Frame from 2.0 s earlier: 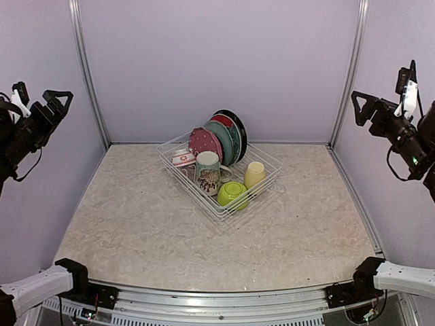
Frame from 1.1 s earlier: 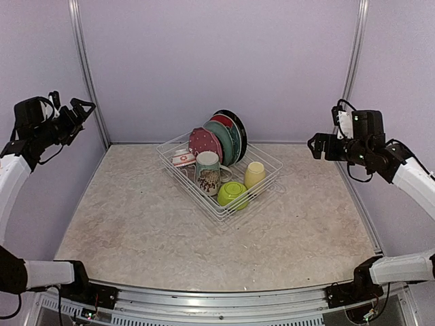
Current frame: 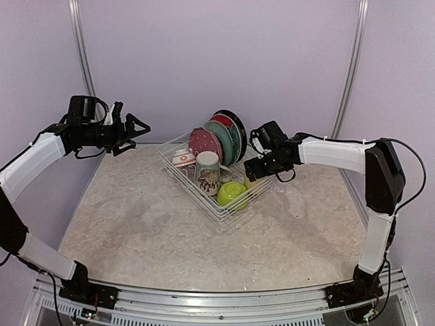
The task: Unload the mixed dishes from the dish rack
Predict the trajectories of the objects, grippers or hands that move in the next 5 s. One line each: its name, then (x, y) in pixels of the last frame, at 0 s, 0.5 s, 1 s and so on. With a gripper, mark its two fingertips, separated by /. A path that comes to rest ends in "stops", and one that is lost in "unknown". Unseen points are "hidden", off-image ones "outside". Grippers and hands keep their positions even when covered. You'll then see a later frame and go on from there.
coral-patterned mug: (209, 173) (209, 173) (209, 173) (208, 173) (208, 172) (208, 172) (208, 172) (208, 172) (208, 171) (210, 169) (213, 162)
yellow cup: (255, 176) (255, 176) (255, 176) (251, 176) (245, 177) stops
robot's left gripper: (135, 143)/(149, 129) (136, 144)/(150, 130) (136, 145)/(150, 130) (136, 146)/(150, 132) (136, 145)/(150, 131) (140, 150)/(154, 135) (144, 153)/(158, 138) (144, 152)/(159, 138) stops
robot's right gripper: (247, 175)/(268, 168) (245, 175)/(264, 170) (246, 172)/(264, 167) (244, 161)/(261, 157) (249, 154)/(253, 154) (234, 162)/(253, 155) (202, 168)/(224, 157) (194, 166)/(216, 157) (195, 164)/(213, 158) (199, 159)/(218, 154) (211, 141)/(230, 144)

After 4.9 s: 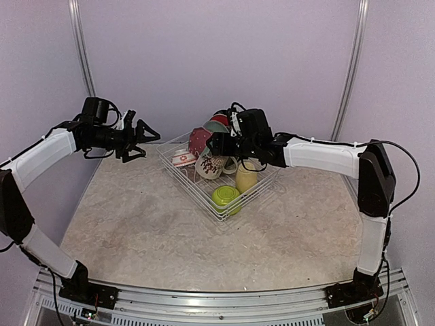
coral-patterned mug: (213, 162) (214, 161) (210, 160) (212, 156) (212, 152) (182, 150) (101, 173) (99, 178) (102, 182) (103, 179) (104, 179)
robot's left gripper: (146, 153)/(159, 137) (168, 167)/(176, 146) (189, 165)/(192, 146) (205, 153)/(205, 145) (211, 141)/(211, 138) (179, 135)/(180, 132) (103, 157)/(105, 156) (106, 170)/(109, 169) (110, 174)/(113, 173) (101, 168)/(118, 159) (102, 137)/(125, 126)
robot's right gripper: (209, 142)/(228, 144) (216, 142)/(230, 151) (215, 137)/(224, 149) (221, 138)/(227, 152) (230, 135)/(231, 149) (237, 131)/(246, 140) (243, 148)/(263, 147) (255, 147)/(281, 143) (249, 148)/(276, 141) (230, 149)/(253, 143) (223, 143)/(237, 140)

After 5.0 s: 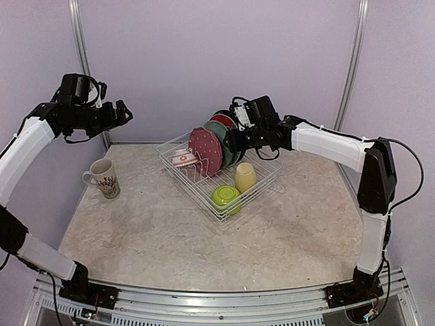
black-rimmed cream plate: (229, 137) (229, 137) (229, 137) (229, 137) (229, 137) (231, 136) (240, 126) (260, 116) (327, 129) (331, 171) (323, 180)
robot's left gripper: (107, 126)/(131, 116) (118, 118)/(142, 112) (115, 119)/(137, 111) (115, 119)/(137, 111) (117, 122)/(138, 113) (122, 129)/(144, 120) (124, 131)/(145, 123) (128, 131)/(150, 124) (136, 131)/(157, 124) (140, 131)/(161, 123) (141, 132)/(162, 125)
robot's right gripper: (224, 143)/(238, 140) (240, 129)/(250, 127) (239, 126)/(249, 124) (242, 132)/(249, 130) (239, 133)/(244, 132) (242, 131)/(243, 130) (249, 117)/(250, 117) (264, 101)/(265, 101) (347, 118)/(348, 118) (348, 178)/(349, 179) (339, 181)/(340, 182)

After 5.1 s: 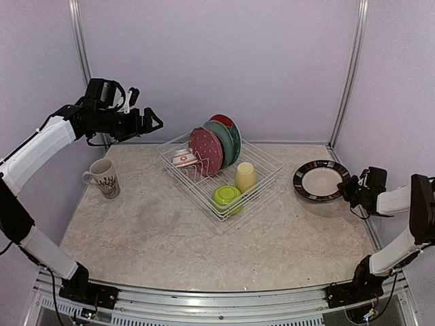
black-rimmed cream plate: (322, 181) (320, 188) stops
red plate with teal flower: (224, 140) (224, 140) (224, 140) (224, 140) (224, 140) (224, 140) (224, 140) (224, 140) (231, 139) (239, 137) (265, 128)
robot's left gripper: (141, 132)/(162, 125) (141, 132)/(162, 125) (141, 132)/(163, 125) (141, 132)/(163, 125) (142, 132)/(163, 125) (140, 132)/(160, 122) (136, 130)/(154, 119) (134, 129)/(151, 116) (131, 128)/(148, 115) (132, 130)/(148, 117) (135, 131)/(152, 118)
robot's right gripper: (339, 184)/(339, 185) (336, 191)/(338, 195) (341, 184)/(349, 196) (336, 163)/(354, 174) (280, 140)/(301, 144) (242, 142)/(262, 141) (237, 139)/(250, 138) (234, 135)/(238, 135) (236, 134)/(238, 134) (250, 126)/(251, 125) (273, 111)/(275, 110)

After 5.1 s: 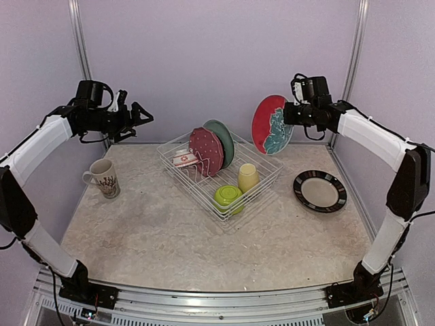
red plate with teal flower: (273, 125) (310, 146) (335, 167) (326, 179) (323, 186) (324, 188) (323, 190) stops
robot's left gripper: (136, 132)/(152, 119) (138, 133)/(155, 120) (140, 133)/(157, 120) (140, 133)/(157, 121) (143, 134)/(160, 122) stops
robot's right gripper: (287, 113)/(288, 113) (330, 150)/(331, 151) (351, 173)/(352, 174) (344, 181)/(344, 182) (340, 188)/(340, 189) (339, 187)/(343, 195) (344, 183)/(354, 194) (337, 181)/(349, 189) (304, 153)/(326, 157) (251, 139)/(273, 138) (228, 137)/(244, 134)

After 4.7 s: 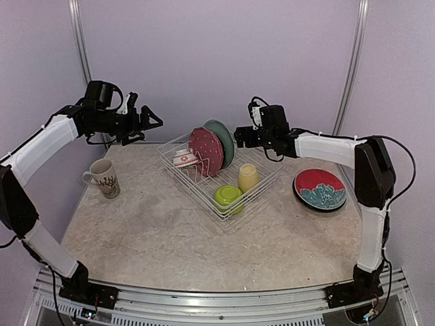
pale green plate with dark flower: (218, 145) (218, 145) (218, 145) (223, 141) (241, 124) (274, 125) (326, 145) (328, 174) (324, 181) (323, 184) (324, 188)
robot's left gripper: (144, 136)/(162, 124) (145, 137)/(162, 125) (145, 138)/(163, 126) (145, 139)/(163, 127) (145, 139)/(163, 127) (146, 140)/(164, 128) (149, 139)/(167, 128) (151, 141)/(170, 131) (152, 143)/(171, 133) (152, 143)/(171, 133) (151, 138)/(172, 131)
robot's right gripper: (235, 135)/(257, 133) (227, 139)/(237, 137) (227, 139)/(228, 138) (231, 135)/(233, 134) (249, 116)/(251, 116) (285, 121)/(287, 121) (343, 144)/(345, 145) (345, 178)/(345, 180) (338, 181)/(338, 183) (336, 187)/(337, 189) (338, 186)/(345, 194)

